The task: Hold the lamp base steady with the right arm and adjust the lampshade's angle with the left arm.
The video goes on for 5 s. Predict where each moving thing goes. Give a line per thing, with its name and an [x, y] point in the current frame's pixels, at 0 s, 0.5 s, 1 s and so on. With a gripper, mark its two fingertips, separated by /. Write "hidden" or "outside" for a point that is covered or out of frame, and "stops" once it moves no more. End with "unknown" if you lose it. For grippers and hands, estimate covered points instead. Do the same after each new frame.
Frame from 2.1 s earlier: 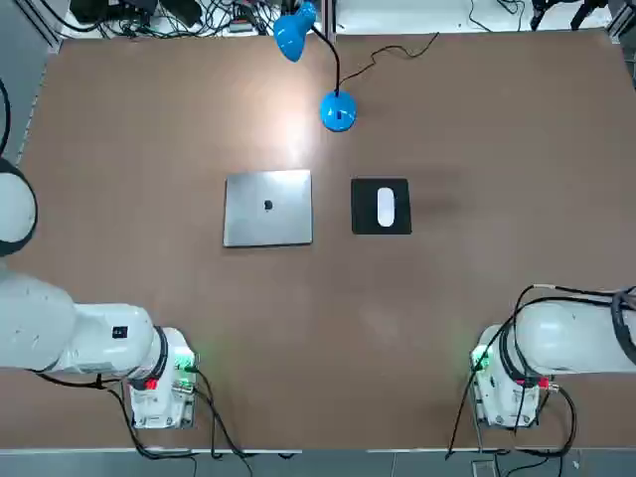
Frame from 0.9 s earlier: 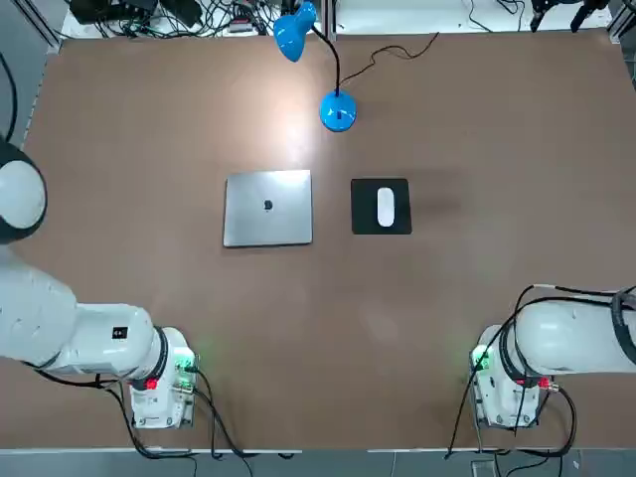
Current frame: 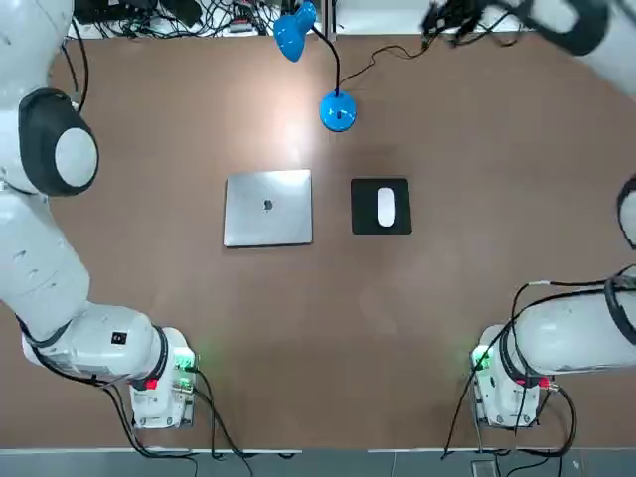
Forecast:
left gripper: outside outside [268, 10]/[288, 3] [277, 18]/[295, 9] [283, 25]/[298, 9] [288, 24]/[301, 7] [294, 27]/[304, 6] [296, 29]/[305, 6] [298, 31]/[306, 7] [299, 32]/[306, 9] [302, 36]/[305, 11]
right gripper: [424, 42]/[454, 44] [356, 81]/[367, 74] [332, 90]/[339, 81] [328, 91]/[335, 84] [329, 94]/[336, 86] stops

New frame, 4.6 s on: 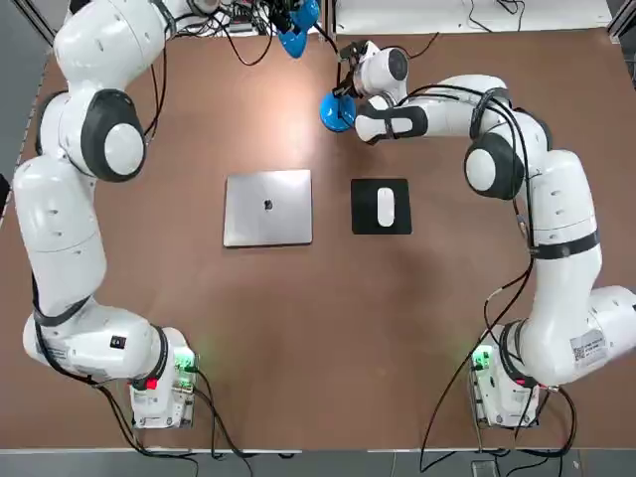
left gripper: [299, 33]/[306, 9] [303, 37]/[304, 12] [307, 41]/[303, 14] [308, 43]/[303, 16] [309, 42]/[302, 17] [310, 41]/[302, 19] [310, 40]/[304, 20] [310, 39]/[306, 20] [312, 38]/[308, 19] stops

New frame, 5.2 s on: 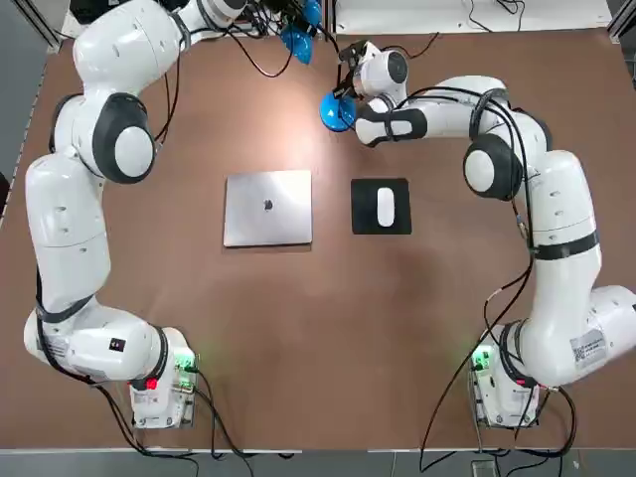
blue lampshade: [301, 34] [301, 35] [302, 35] [303, 36] [304, 39] [305, 43] [305, 45] [305, 47] stops

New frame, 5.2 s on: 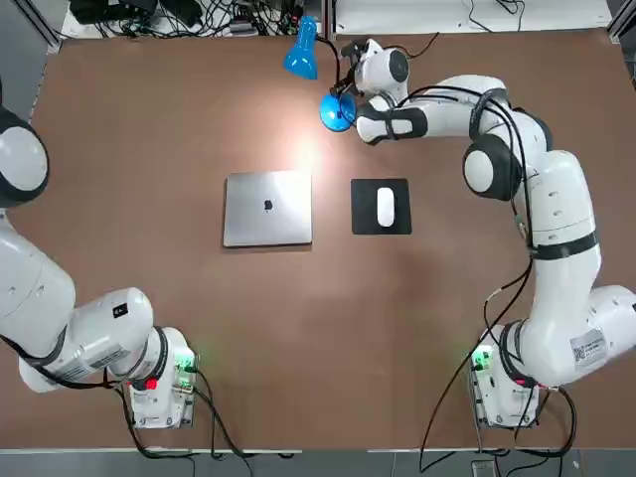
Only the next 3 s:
right gripper: [330, 94]/[336, 86] [328, 90]/[336, 82] [358, 81]/[366, 72] [417, 43]/[446, 37] [517, 19]/[555, 20] [552, 10]/[595, 11] [551, 10]/[594, 9]

